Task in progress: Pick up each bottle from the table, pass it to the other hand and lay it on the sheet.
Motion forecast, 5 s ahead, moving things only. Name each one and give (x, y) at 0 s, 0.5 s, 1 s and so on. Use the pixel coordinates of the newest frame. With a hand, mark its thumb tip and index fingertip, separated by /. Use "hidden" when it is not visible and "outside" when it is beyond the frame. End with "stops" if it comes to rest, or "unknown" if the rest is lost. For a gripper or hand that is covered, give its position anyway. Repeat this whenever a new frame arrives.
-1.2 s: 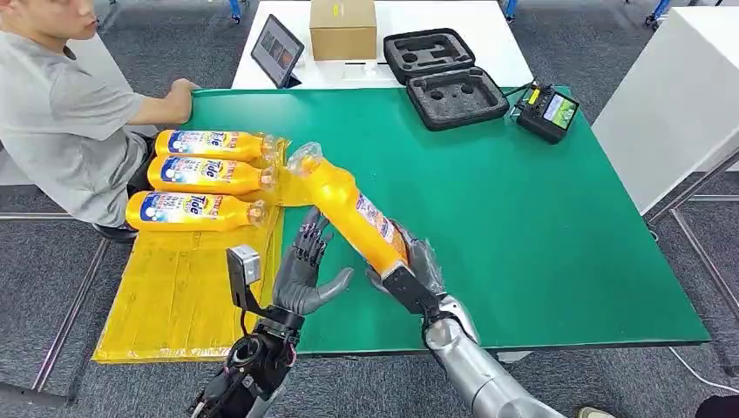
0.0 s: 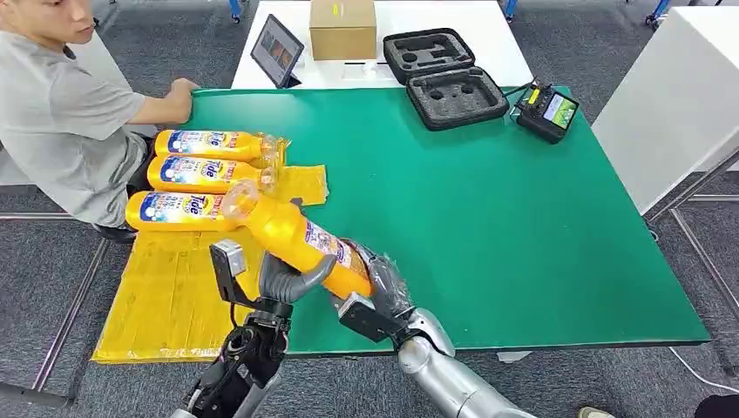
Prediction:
orange Tide bottle: (303, 244) (303, 246) (301, 249) (306, 247) (311, 243) (303, 231) (257, 206) (242, 200) (234, 220) (226, 241) (229, 251)
orange Tide bottle: (214, 144) (214, 144) (208, 120) (212, 134) (215, 146) stops
left robot hand: (333, 259)/(298, 200) (333, 259)/(306, 207) (333, 261)/(309, 212) (338, 259)/(313, 215) (343, 257)/(315, 217) (332, 250)/(303, 209) (272, 229)/(268, 172) (256, 224)/(256, 163) (251, 241)/(252, 186) (245, 258)/(248, 209) (246, 268)/(253, 223)
right robot hand: (335, 296)/(344, 240) (335, 298)/(344, 241) (333, 300)/(341, 244) (333, 311)/(344, 247) (334, 320)/(347, 251) (336, 324)/(347, 252) (338, 331)/(348, 258) (338, 331)/(350, 259) (334, 320)/(357, 243) (330, 308)/(364, 228) (327, 304)/(368, 217)
human hand on the right: (187, 85)/(200, 87) (194, 121)/(216, 113) (185, 117)/(207, 107) (186, 99)/(207, 90) (194, 81)/(212, 74) (218, 70)/(231, 70) (213, 82)/(226, 84) stops

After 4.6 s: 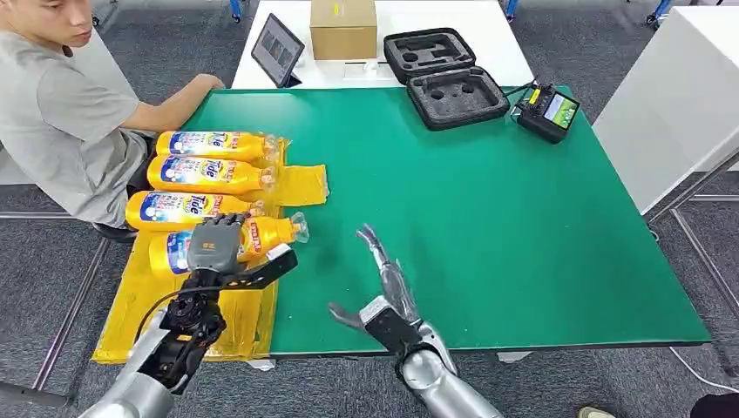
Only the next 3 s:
right robot hand: (329, 306)/(365, 225) (327, 304)/(368, 215) (336, 298)/(382, 209) stops

